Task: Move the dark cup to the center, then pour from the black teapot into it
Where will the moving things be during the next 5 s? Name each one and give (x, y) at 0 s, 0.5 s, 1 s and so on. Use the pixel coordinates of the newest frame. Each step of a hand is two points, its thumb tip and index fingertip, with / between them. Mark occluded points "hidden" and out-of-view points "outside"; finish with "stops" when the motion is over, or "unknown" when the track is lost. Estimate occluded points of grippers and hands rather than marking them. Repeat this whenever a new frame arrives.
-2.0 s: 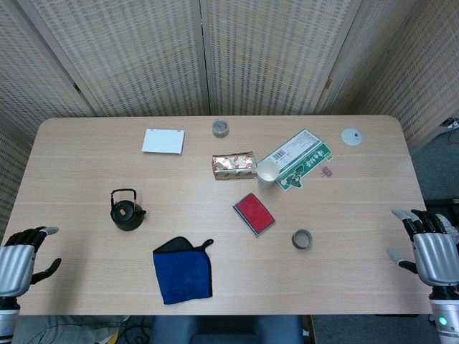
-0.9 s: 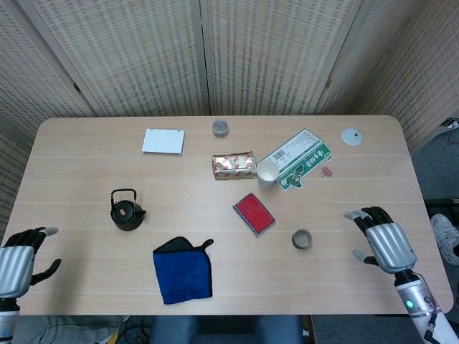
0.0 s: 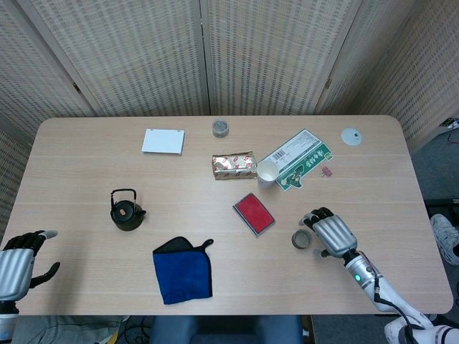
small dark cup: (302, 239) (302, 239) (302, 239) (300, 238) (286, 230) (256, 221) (227, 219) (208, 219) (204, 217) stops
left robot hand: (59, 263)/(57, 233) (58, 264)/(56, 234) (57, 264)/(55, 234) (57, 264)/(55, 234) (57, 265)/(54, 235) (56, 266)/(54, 236) (53, 269)/(51, 238) (47, 271)/(44, 240) (45, 272)/(42, 241) (45, 272)/(42, 241) (49, 266)/(47, 235)
right robot hand: (315, 251)/(301, 223) (310, 252)/(295, 224) (308, 251)/(295, 225) (306, 249)/(293, 226) (292, 242)/(279, 218) (263, 232)/(247, 207) (235, 228)/(217, 207) (216, 227)/(198, 210) (213, 224)/(195, 207) (212, 223)/(193, 203) (225, 217)/(201, 189)

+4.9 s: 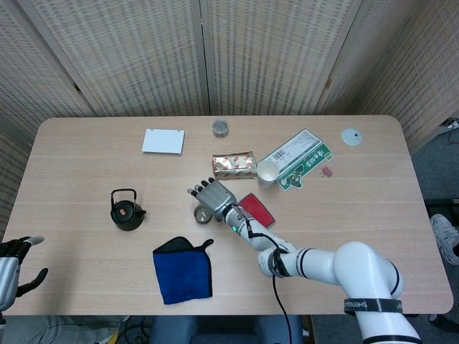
left robot hand: (47, 269)/(44, 239) (60, 254)/(60, 223) (88, 236)/(93, 206) (105, 217)/(106, 188) (123, 198)/(114, 178) (133, 195)/(121, 184) (138, 199)/(124, 191) (134, 204)/(120, 193) (129, 216)/(115, 204) (130, 231)/(124, 203) (124, 236)/(131, 196)
right robot hand: (215, 219)/(189, 191) (266, 208)/(248, 181) (335, 224)/(327, 201) (359, 233)/(354, 210) (375, 237)/(372, 214) (379, 237)/(376, 215) (382, 238)/(381, 216) (381, 237)/(380, 215) (380, 236)/(379, 215) (381, 235)/(380, 214) (383, 235)/(382, 214)

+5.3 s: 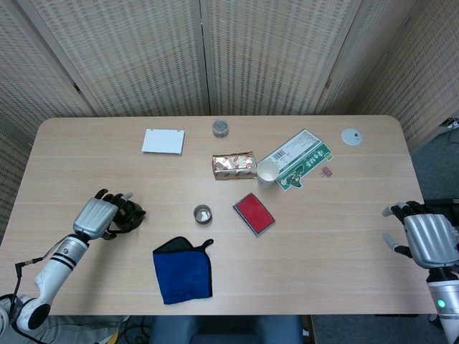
black teapot: (127, 216) (129, 209) (131, 206) (131, 206) (131, 206) (131, 207) (131, 209) (130, 212) (129, 216) (126, 221) (120, 215)
left robot hand: (115, 235)/(131, 194) (113, 226)/(129, 186) (114, 230)/(127, 192) (115, 241)/(126, 211) (116, 242)/(124, 214) (118, 243)/(125, 215) (118, 246)/(126, 219) (119, 250)/(126, 222) (123, 247)/(126, 224) (135, 231)/(125, 220) (134, 209)/(119, 208)
right robot hand: (384, 235)/(384, 214) (387, 234)/(385, 213) (390, 230)/(390, 208) (392, 228)/(392, 206) (394, 227)/(394, 205) (395, 227)/(395, 206) (395, 228)/(396, 207) (395, 229)/(395, 207) (397, 228)/(397, 207) stops

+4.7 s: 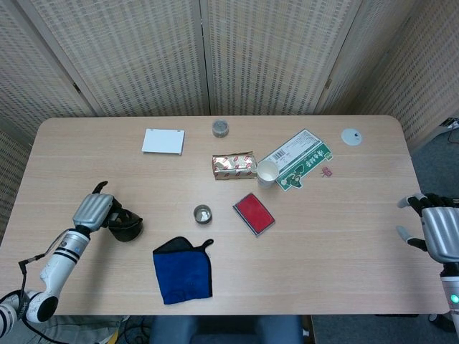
black teapot: (124, 224) (118, 209) (119, 204) (129, 203) (139, 203) (148, 203) (159, 203) (170, 203) (174, 201) stops
left robot hand: (136, 221)/(122, 217) (132, 201)/(117, 201) (131, 194)/(116, 196) (132, 197)/(125, 194) (139, 199)/(136, 194) (149, 200)/(146, 194) (161, 201)/(157, 194) (174, 202)/(169, 194) (183, 203)/(175, 195) (188, 205)/(180, 197) (190, 207)/(182, 199)
right robot hand: (398, 227)/(399, 206) (398, 226)/(399, 204) (402, 227)/(404, 206) (404, 227)/(406, 205) (405, 228)/(408, 207) (406, 229)/(409, 208) (408, 230)/(410, 208) (410, 230)/(412, 209) stops

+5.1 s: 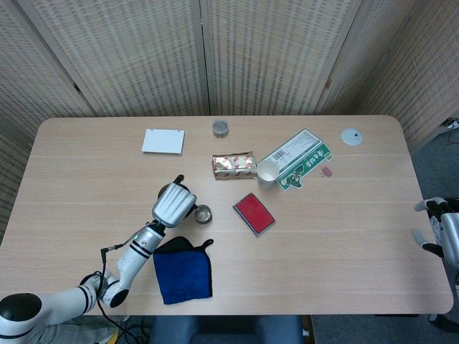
black teapot: (176, 199) (175, 199) (175, 198) (173, 198) (174, 198) (178, 202) (180, 204) (156, 199) (145, 204) (143, 209) (143, 211)
left robot hand: (190, 208)/(183, 199) (190, 209)/(183, 200) (191, 209)/(183, 201) (190, 209)/(183, 200) (190, 209)/(183, 200) (191, 209)/(183, 200) (183, 203)/(176, 195) (164, 189)/(149, 191) (156, 193)/(141, 195) (156, 201)/(141, 200) (156, 206)/(141, 202)

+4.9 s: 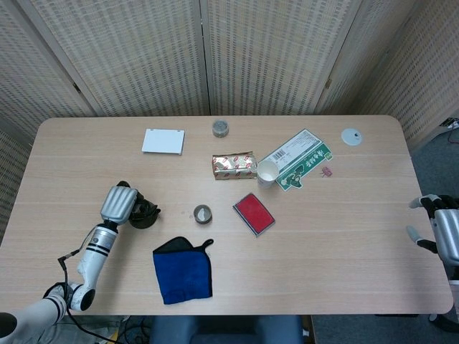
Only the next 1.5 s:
left robot hand: (156, 206)/(141, 203) (156, 206)/(142, 197) (151, 200)/(144, 185) (122, 214)/(114, 191)

